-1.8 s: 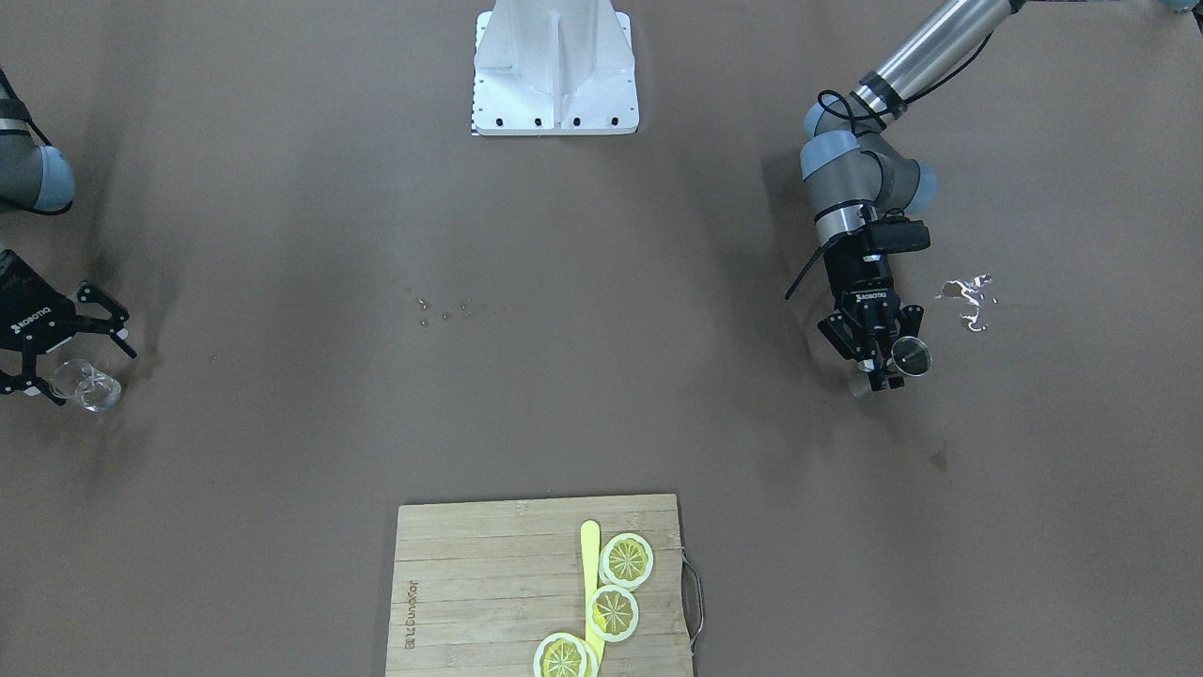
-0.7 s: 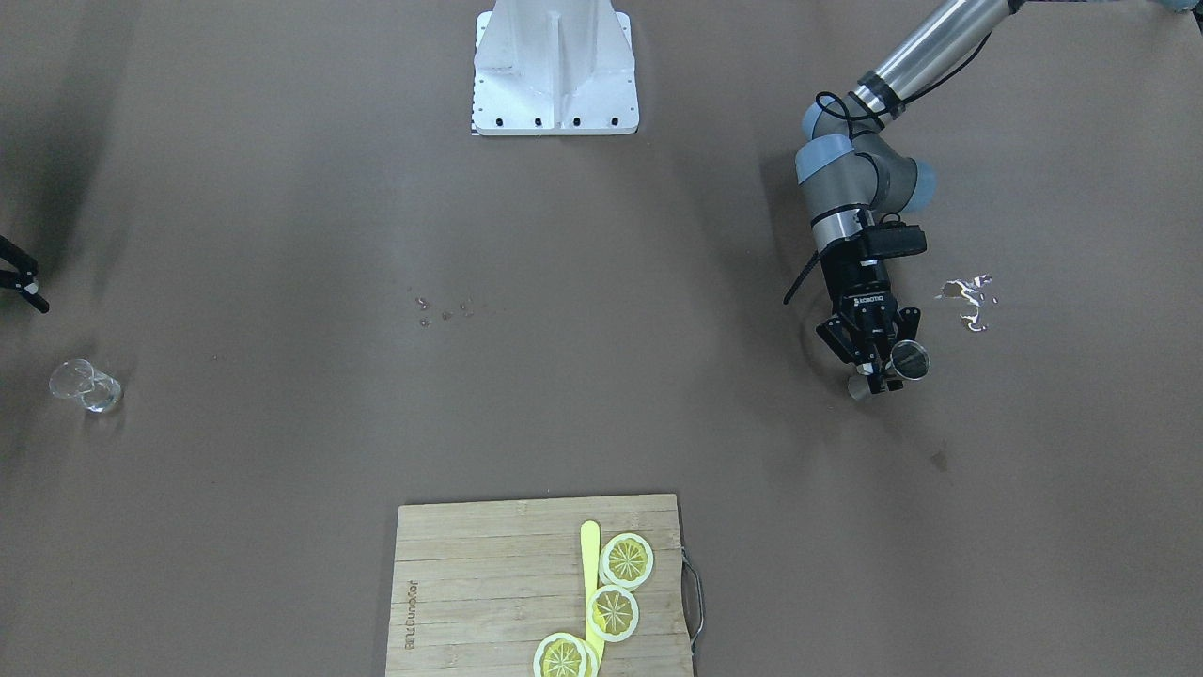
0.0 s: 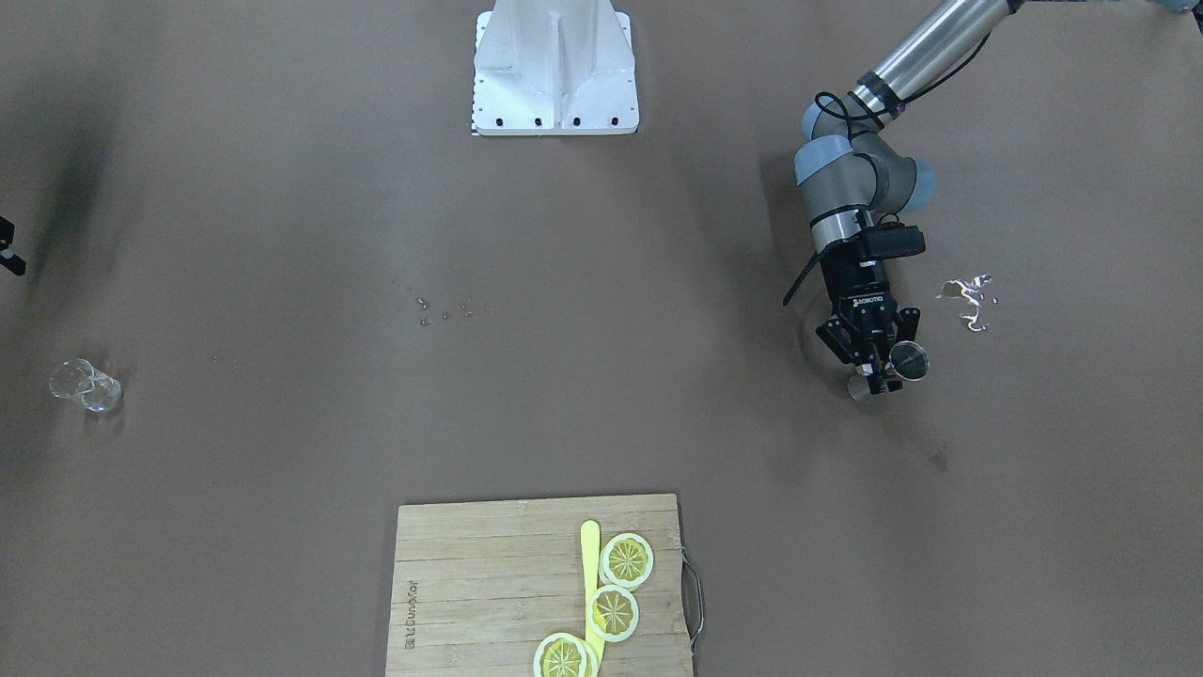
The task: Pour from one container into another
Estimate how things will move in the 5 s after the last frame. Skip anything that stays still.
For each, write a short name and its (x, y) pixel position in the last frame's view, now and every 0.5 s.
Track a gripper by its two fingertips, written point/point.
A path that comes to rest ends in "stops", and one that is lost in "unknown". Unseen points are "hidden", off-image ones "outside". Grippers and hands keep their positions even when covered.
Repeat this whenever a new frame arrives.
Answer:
robot's left gripper: (895, 391)/(881, 394) (898, 392)/(879, 395) (899, 391)/(877, 395) (899, 391)/(876, 395) (903, 390)/(872, 395) (915, 381)/(858, 391) (928, 379)/(865, 390) (938, 368)/(873, 380) (976, 340)/(907, 353) (1019, 340)/(943, 356) (996, 366)/(909, 368)
robot's right gripper: (22, 273)/outside outside outside outside outside outside outside outside outside outside outside

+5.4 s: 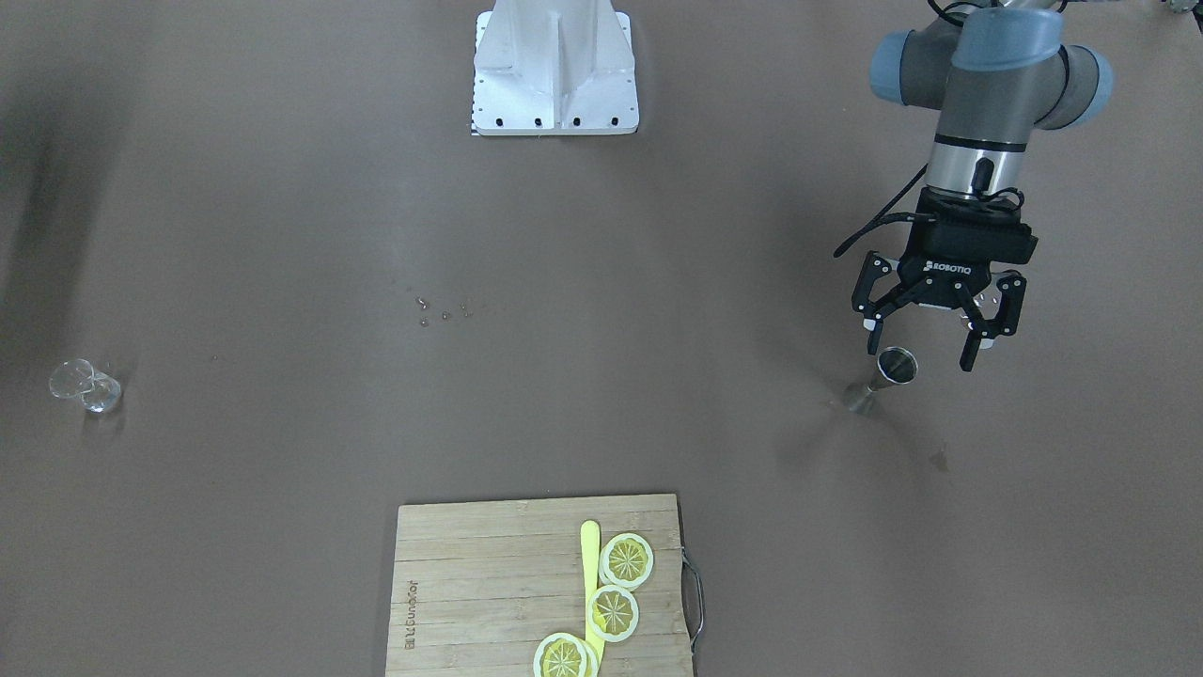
robot's left gripper: (964, 369)/(878, 355) (995, 376)/(905, 348) (1092, 357)/(995, 325) (1190, 347)/(1092, 315) outside/(1193, 264) outside outside outside outside stops

